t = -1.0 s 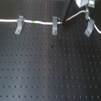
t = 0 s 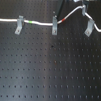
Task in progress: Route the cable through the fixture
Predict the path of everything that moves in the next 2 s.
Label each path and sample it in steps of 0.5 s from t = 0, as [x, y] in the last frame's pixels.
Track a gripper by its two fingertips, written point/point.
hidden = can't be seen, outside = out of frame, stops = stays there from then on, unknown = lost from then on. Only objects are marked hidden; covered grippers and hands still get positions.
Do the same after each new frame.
white cable with red and green tape: [55, 24] [55, 24] [56, 22] [57, 21] [57, 21]
robot gripper: [84, 15]/[85, 14] [83, 15]/[85, 14] [87, 14]/[89, 12] [89, 13]/[90, 11] [88, 13]/[89, 12]

